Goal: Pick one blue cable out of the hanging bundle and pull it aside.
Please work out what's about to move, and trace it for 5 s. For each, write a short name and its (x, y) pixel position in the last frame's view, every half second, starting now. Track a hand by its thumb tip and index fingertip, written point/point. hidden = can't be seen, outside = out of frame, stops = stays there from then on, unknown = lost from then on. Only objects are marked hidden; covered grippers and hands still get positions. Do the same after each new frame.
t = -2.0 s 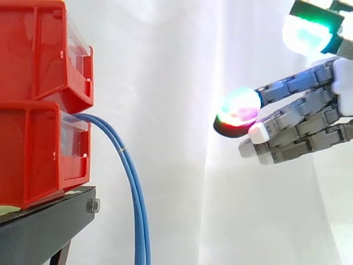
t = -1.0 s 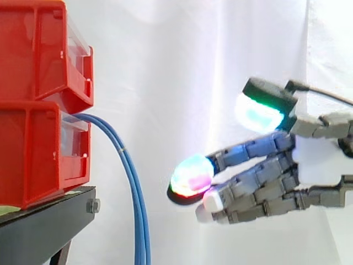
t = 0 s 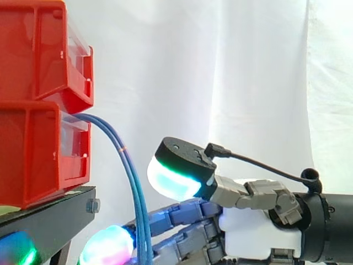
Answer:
blue cable: (135, 172) (140, 174) (149, 174) (155, 171) (155, 170) (147, 173) (133, 173) (124, 172) (128, 172) (138, 172) (149, 171)
tied bundle of blue cables: (131, 174) (136, 176) (145, 175) (150, 173) (150, 171) (135, 174) (121, 175) (115, 174) (121, 174) (132, 173) (144, 172)
five-fingered robot hand: (161, 181)/(100, 247) (170, 184)/(120, 250) (175, 161)/(133, 219) (175, 127)/(134, 183) (167, 106)/(127, 158) (175, 124)/(131, 171) (169, 131)/(119, 177) (161, 137)/(105, 182) (157, 143)/(104, 179) (155, 144)/(109, 167) (153, 146)/(115, 156)

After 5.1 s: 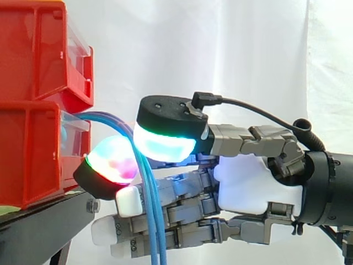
blue cable: (151, 171) (163, 164) (174, 158) (174, 156) (166, 163) (166, 167) (169, 163) (178, 155) (187, 136) (194, 133) (196, 138)
tied bundle of blue cables: (146, 172) (162, 163) (174, 157) (160, 166) (142, 173) (143, 175) (138, 176) (132, 176) (129, 176) (126, 175) (125, 175)
five-fingered robot hand: (152, 147)/(116, 153) (160, 136)/(133, 153) (169, 131)/(148, 153) (177, 140)/(156, 161) (174, 144)/(160, 175) (175, 159)/(161, 181) (178, 159)/(163, 177) (179, 154)/(167, 165) (184, 132)/(171, 141) (190, 134)/(179, 142) (194, 141)/(184, 150)

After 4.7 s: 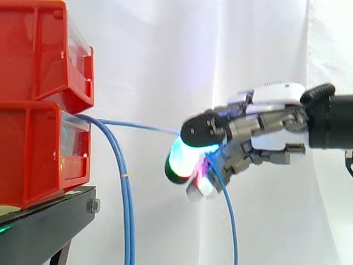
blue cable: (194, 140) (197, 137) (199, 133) (201, 130) (200, 130) (205, 129) (211, 128) (215, 137) (216, 141) stops
five-fingered robot hand: (192, 146)/(183, 153) (195, 138)/(184, 147) (198, 130)/(185, 140) (201, 123)/(186, 134) (200, 120)/(187, 136) (202, 118)/(190, 134) (211, 118)/(200, 136) (218, 128)/(208, 148) (219, 131)/(209, 151) stops

